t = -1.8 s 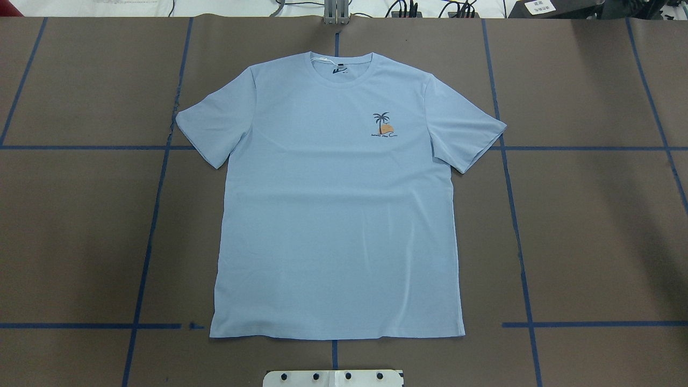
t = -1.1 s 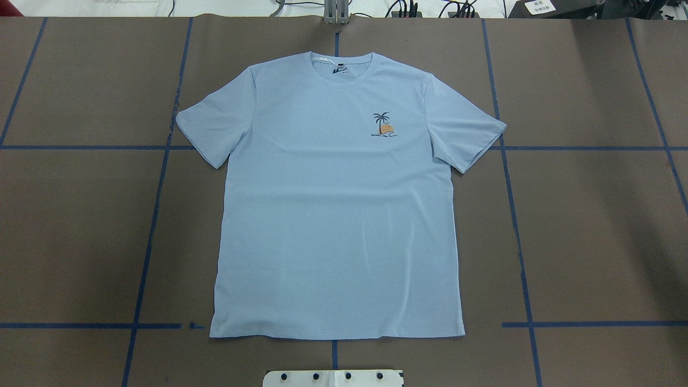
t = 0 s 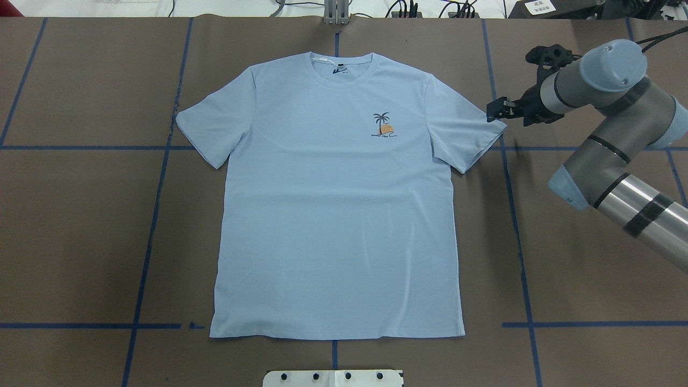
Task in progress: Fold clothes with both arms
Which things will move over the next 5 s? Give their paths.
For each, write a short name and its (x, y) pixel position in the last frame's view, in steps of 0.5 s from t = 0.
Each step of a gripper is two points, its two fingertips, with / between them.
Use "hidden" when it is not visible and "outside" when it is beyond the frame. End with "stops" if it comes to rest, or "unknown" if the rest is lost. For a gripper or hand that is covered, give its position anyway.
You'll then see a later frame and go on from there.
robot's left gripper: outside outside outside outside outside outside outside (97, 82)/(133, 79) (148, 104)/(178, 100) (170, 118)/(192, 115) (173, 121)/(191, 119)
robot's right gripper: (491, 118)/(525, 122) (486, 124)/(514, 126) (493, 125)/(511, 127) (500, 125)/(500, 125) (435, 107)/(435, 107) (388, 110)/(388, 110) (363, 101)/(388, 108) (378, 114)/(414, 124) (388, 120)/(425, 131) (390, 123)/(426, 134) (391, 126)/(428, 136)

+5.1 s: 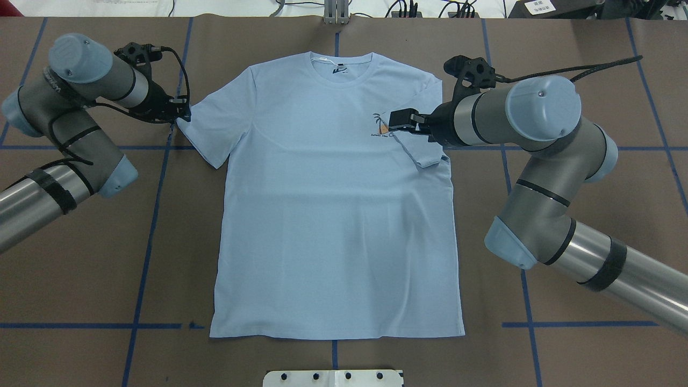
robot's left gripper: (174, 122)/(191, 119) (187, 118)/(187, 118) (228, 108)/(228, 108) (276, 111)/(276, 111) (291, 125)/(308, 118) (273, 139)/(305, 125) (266, 142)/(299, 129) (265, 143)/(297, 130) stops
robot's right gripper: (392, 126)/(428, 136) (392, 127)/(428, 137) (392, 128)/(428, 138) (391, 128)/(428, 138) (394, 131)/(430, 141) (414, 203)/(454, 215) (417, 284)/(456, 303) (432, 316)/(467, 335) (452, 326)/(473, 337) (466, 336)/(466, 336) (459, 332)/(470, 337)

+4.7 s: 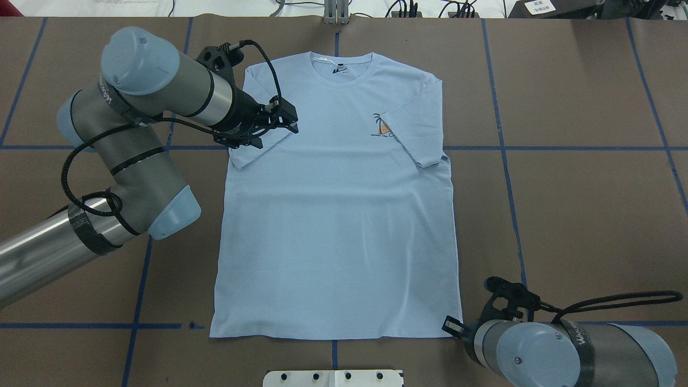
robot's left gripper: (263, 143)/(295, 130) (259, 146)/(291, 132) (258, 146)/(290, 132) (257, 147)/(290, 132) (257, 147)/(289, 133) (248, 171)/(281, 155) (228, 250)/(264, 236) (206, 306)/(241, 293) (202, 328)/(232, 317) (205, 335)/(229, 327) (207, 338)/(226, 332)
robot's right gripper: (465, 335)/(465, 335) (454, 330)/(476, 341) (447, 330)/(473, 343) (451, 329)/(466, 337) (458, 326)/(459, 327) (458, 326)/(458, 326) (461, 332)/(462, 333) stops

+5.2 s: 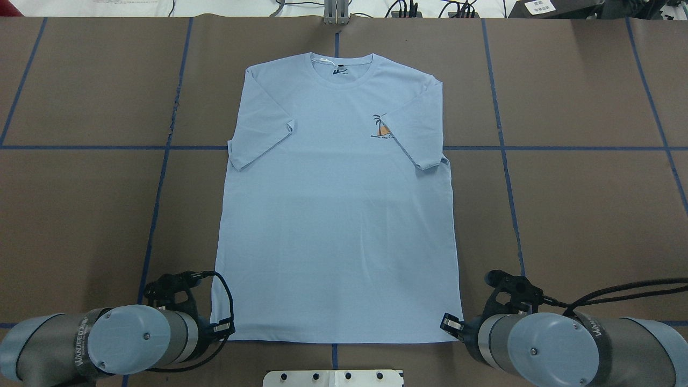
light blue t-shirt: (340, 205) (343, 204) (346, 202) (349, 201) (349, 174) (348, 154) (347, 145) stops
robot's left gripper: (215, 337)/(219, 336) (220, 343)/(221, 342) (219, 350)/(220, 350) (220, 283)/(221, 282) (235, 177)/(236, 177) (243, 121)/(244, 120) (244, 102)/(245, 101) (241, 100)/(242, 100) (239, 98)/(241, 98) (233, 96)/(245, 93) (239, 83)/(252, 78)
robot's right gripper: (460, 334)/(461, 334) (462, 334)/(463, 334) (490, 349)/(490, 349) (485, 289)/(485, 289) (465, 181)/(466, 181) (456, 110)/(457, 110) (450, 95)/(450, 95) (452, 95)/(452, 95) (449, 96)/(449, 96) (445, 95)/(449, 96) (438, 126)/(451, 132)

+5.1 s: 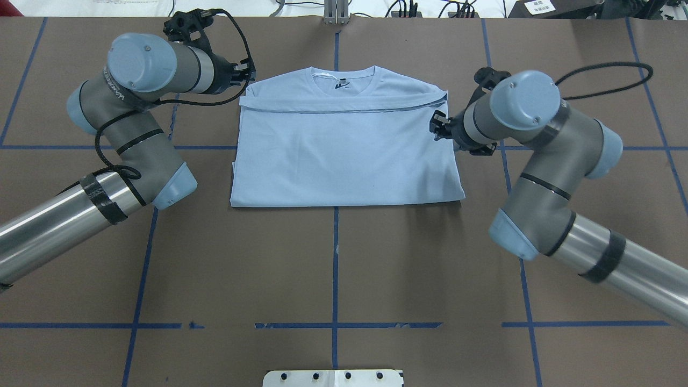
light blue t-shirt: (346, 141) (346, 141) (346, 141) (346, 141) (345, 143) (394, 192) (432, 281) (435, 288) stops
robot's left gripper: (239, 82)/(252, 78) (241, 82)/(254, 77) (241, 82)/(254, 78) (241, 82)/(254, 77) (241, 81)/(255, 77) (243, 80)/(257, 75) (250, 82)/(264, 77) (257, 128)/(272, 118) (268, 222)/(295, 206) (279, 260)/(306, 245) (286, 267)/(309, 254)
robot's right gripper: (439, 138)/(456, 147) (451, 180)/(473, 195) (448, 185)/(471, 201) (447, 185)/(465, 198) (456, 192)/(457, 193) (497, 272)/(499, 273) outside (475, 378)/outside (460, 276)/(502, 299) (462, 260)/(501, 284) (461, 260)/(500, 283)

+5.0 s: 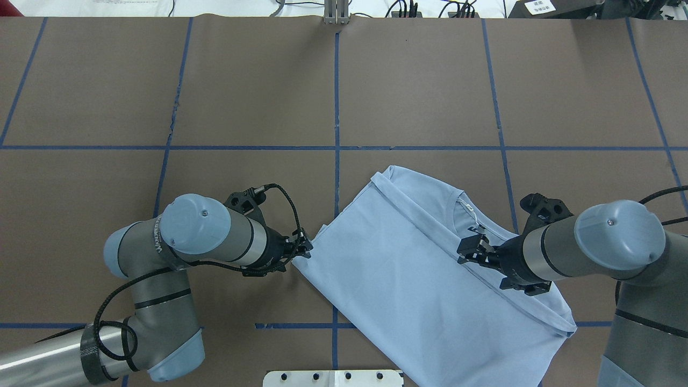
light blue t-shirt: (435, 288) (435, 288) (434, 287) (418, 270) (374, 224) (353, 188) stops
robot's left gripper: (286, 267)/(309, 254) (290, 268)/(309, 257) (302, 261)/(302, 261) (288, 219)/(289, 218) (291, 109)/(292, 109) (286, 72)/(291, 69) (269, 91)/(288, 82) (264, 95)/(284, 87) stops
robot's right gripper: (461, 260)/(500, 283) (461, 260)/(500, 283) (462, 260)/(500, 283) (458, 257)/(496, 280) (444, 253)/(481, 275) (423, 238)/(459, 260) (387, 244)/(426, 258) (389, 264)/(430, 260) (396, 273)/(436, 264) stops

